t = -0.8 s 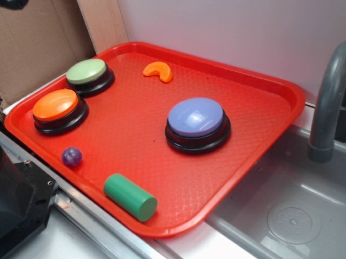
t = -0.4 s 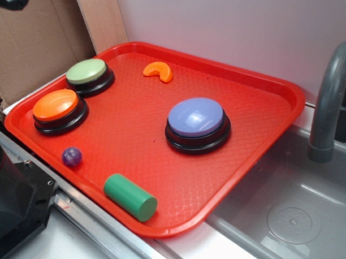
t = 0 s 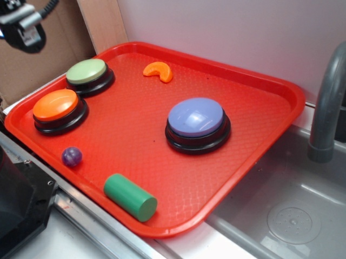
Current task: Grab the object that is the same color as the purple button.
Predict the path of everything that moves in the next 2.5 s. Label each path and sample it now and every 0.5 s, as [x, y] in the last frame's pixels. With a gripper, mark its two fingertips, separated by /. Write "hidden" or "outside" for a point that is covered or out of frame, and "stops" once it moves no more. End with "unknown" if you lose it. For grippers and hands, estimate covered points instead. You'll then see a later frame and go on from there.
robot's right gripper: [14, 38]/[38, 47] [44, 90]/[73, 100] [51, 119]/[82, 134] [54, 144]/[83, 162] [57, 150]/[85, 168] [64, 156]/[83, 168]

